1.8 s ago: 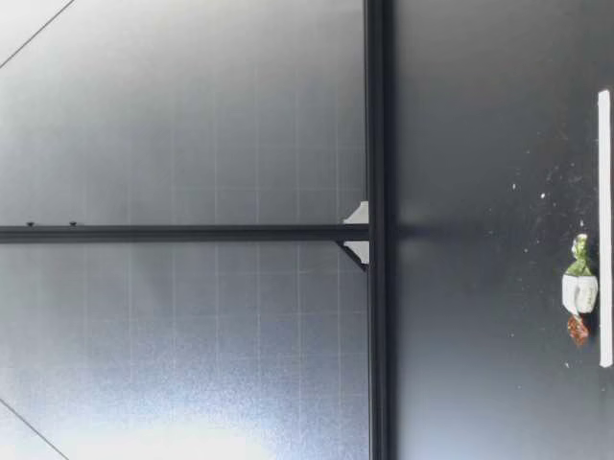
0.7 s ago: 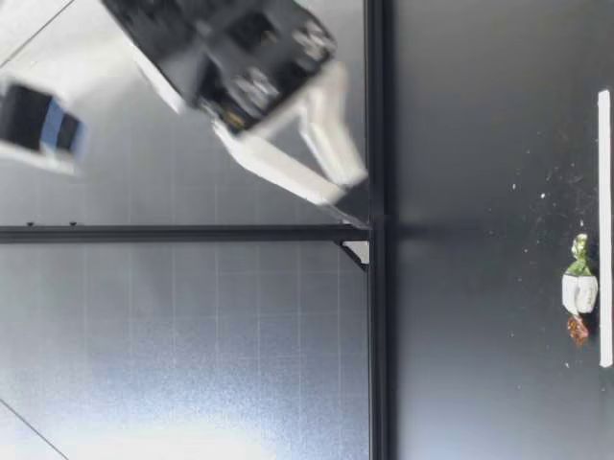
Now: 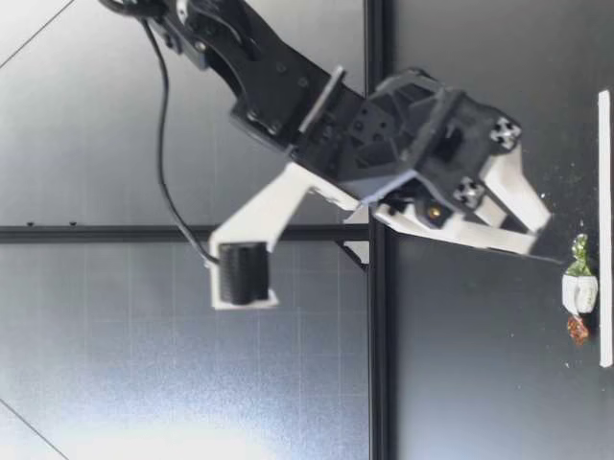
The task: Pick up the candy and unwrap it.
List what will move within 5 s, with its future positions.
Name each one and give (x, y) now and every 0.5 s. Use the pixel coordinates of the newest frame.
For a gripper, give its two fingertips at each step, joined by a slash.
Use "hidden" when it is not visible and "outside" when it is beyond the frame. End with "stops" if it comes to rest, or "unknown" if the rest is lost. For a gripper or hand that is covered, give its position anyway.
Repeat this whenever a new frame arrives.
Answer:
wrapped candy: (579, 290) (579, 290) (595, 299) (470, 272) (311, 235) (260, 233) (249, 249) (245, 258) (240, 260) (222, 264) (215, 265)
robot's left gripper: outside outside outside outside outside (207, 369)/(237, 392) (218, 333)/(258, 352) (227, 309)/(264, 322) (248, 313)/(249, 314) (215, 343)/(215, 343) (203, 331)/(203, 331)
robot's right gripper: (548, 243)/(496, 236) (584, 239)/(530, 229) (563, 237)/(560, 237) (412, 242)/(411, 242) (281, 168)/(281, 167) (252, 167)/(253, 166) (234, 189)/(234, 188) (239, 198)/(240, 198) (225, 200)/(225, 199) (205, 177)/(206, 176) (199, 181)/(200, 181)

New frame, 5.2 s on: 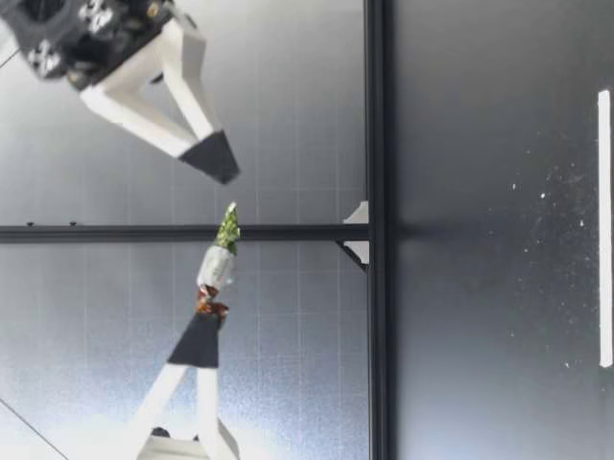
wrapped candy: (217, 264) (206, 264) (195, 264) (187, 264) (178, 262) (183, 262) (185, 258) (180, 250) (176, 253) (189, 271) (189, 271)
robot's left gripper: (211, 336)/(211, 336) (200, 335)/(200, 335) (191, 334)/(191, 334) (197, 339)/(197, 339) (206, 313)/(206, 313) (201, 317)/(201, 317) (202, 329)/(202, 329) (189, 325)/(189, 325) (179, 312)/(179, 312) (177, 326)/(177, 326) (170, 322)/(170, 322)
robot's right gripper: (206, 158)/(206, 158) (156, 171)/(165, 174) (195, 204)/(192, 203) (165, 183)/(165, 183) (144, 196)/(144, 196) (137, 187)/(137, 187) (144, 189)/(158, 187) (143, 147)/(108, 169) (103, 202)/(35, 190) (157, 220)/(83, 205) (166, 249)/(92, 231)

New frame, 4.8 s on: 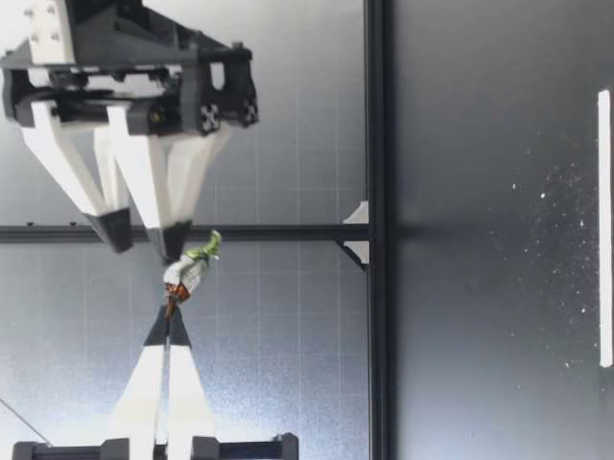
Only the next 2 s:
wrapped candy: (187, 270) (192, 272) (197, 273) (203, 274) (212, 275)
robot's left gripper: (173, 324)/(173, 324) (167, 321)/(167, 321) (160, 318)/(160, 318) (189, 343)/(189, 343) (178, 339)/(178, 339)
robot's right gripper: (168, 244)/(92, 228) (178, 257)/(105, 239) (159, 250)/(141, 246) (185, 247)/(172, 247) (195, 243)/(185, 243)

